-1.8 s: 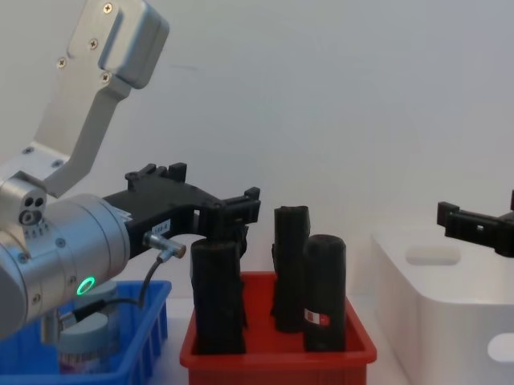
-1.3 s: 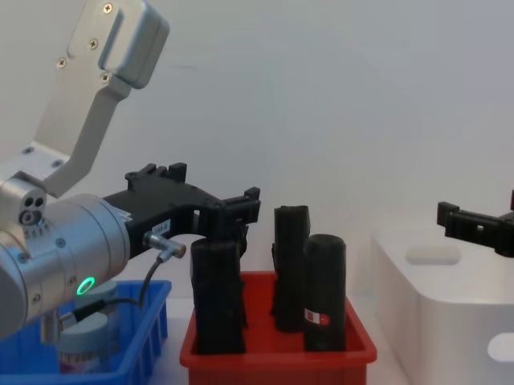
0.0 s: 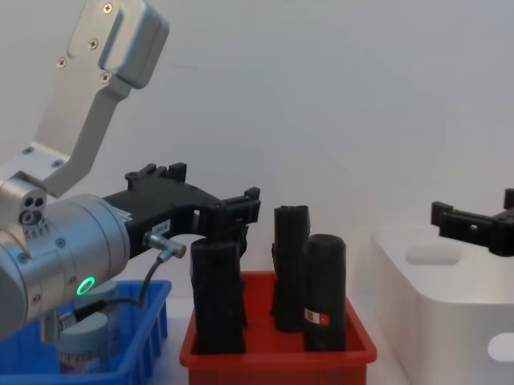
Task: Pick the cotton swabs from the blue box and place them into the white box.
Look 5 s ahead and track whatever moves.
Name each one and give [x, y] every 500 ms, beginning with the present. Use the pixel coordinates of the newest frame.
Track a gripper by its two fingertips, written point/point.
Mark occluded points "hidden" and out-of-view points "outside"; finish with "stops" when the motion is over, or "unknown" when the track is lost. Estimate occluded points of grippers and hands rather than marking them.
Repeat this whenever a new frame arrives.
black bag roll with red label: [324, 306] [324, 306] [324, 306] [324, 306] [324, 306] [324, 306] [324, 305] [327, 278] [359, 215] [428, 152] [470, 189]
right gripper: [438, 216]/[511, 201] [391, 240]/[458, 219] [341, 273]/[399, 245] [311, 279]/[369, 256] [290, 282]/[350, 259] [286, 277]/[340, 255] [290, 272]/[335, 253] [299, 240]/[336, 223] [336, 168]/[373, 157] [412, 103]/[449, 101] [451, 111]/[490, 110]

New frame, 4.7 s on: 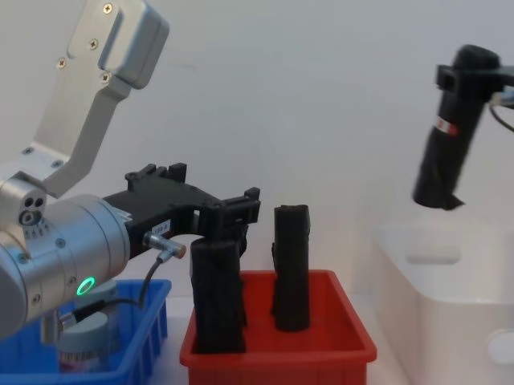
black bag roll with red label: [456, 128] [480, 229] [494, 292] [493, 294] [492, 297] stops
left gripper: [179, 173]/[253, 202] [179, 173]/[253, 202] [164, 174]/[239, 202] [127, 176]/[205, 203] [90, 177]/[170, 204] [48, 217]/[130, 238] [32, 263]/[112, 280] [37, 296]/[112, 310] [42, 325]/[112, 337] [47, 327]/[107, 339] [48, 328]/[101, 339]
right gripper: [443, 78]/[479, 79] [457, 133]/[497, 131] [463, 170]/[506, 166] [458, 181]/[503, 177] [453, 191]/[499, 188] [451, 196]/[498, 192] stops

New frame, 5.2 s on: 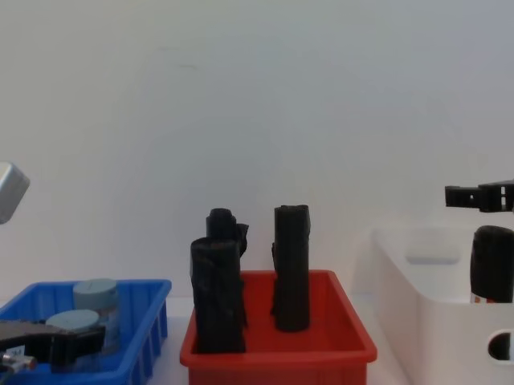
light blue cotton swab jar: [75, 349] [90, 319] [120, 232] [149, 145] [201, 55] [240, 30] [259, 40] [277, 49] [296, 58] [301, 67] [303, 75]
left gripper: [47, 329]/[99, 338] [59, 292]/[111, 300] [88, 205]/[140, 215] [117, 119]/[169, 129] [167, 25]/[220, 33] [210, 0]/[259, 0] [227, 11]/[277, 11] [244, 21]/[296, 22] [260, 32]/[314, 34] [266, 41]/[319, 43] [269, 48]/[322, 51]
right gripper: [451, 197]/[498, 192] [451, 197]/[498, 192] [423, 165]/[480, 155] [396, 133]/[463, 118] [371, 124]/[436, 102] [353, 153]/[415, 118] [336, 149]/[398, 107] [319, 145]/[380, 95] [302, 140]/[363, 84] [291, 134]/[354, 78] [283, 132]/[344, 76]

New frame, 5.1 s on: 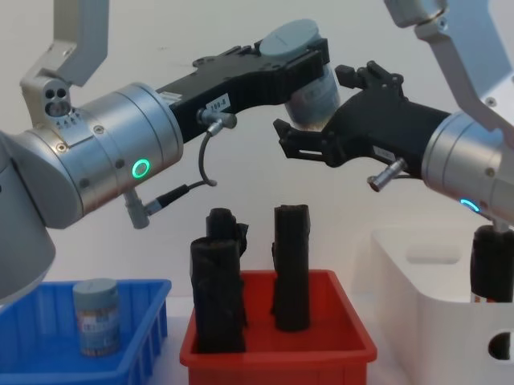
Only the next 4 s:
light blue cotton swab jar: [303, 76] [301, 76] [299, 77] [297, 77] [327, 68] [388, 51] [426, 54] [443, 71] [446, 291]
left gripper: [269, 50]/[322, 52] [268, 50]/[321, 52] [267, 49]/[321, 51] [262, 48]/[327, 52] [256, 47]/[331, 52] stops
right gripper: [281, 132]/[342, 76] [276, 132]/[335, 82] [280, 127]/[330, 89] [278, 127]/[328, 89] [309, 116]/[358, 81] [371, 96]/[416, 66] [410, 97]/[451, 71] [429, 113]/[466, 91] [418, 150]/[456, 128]

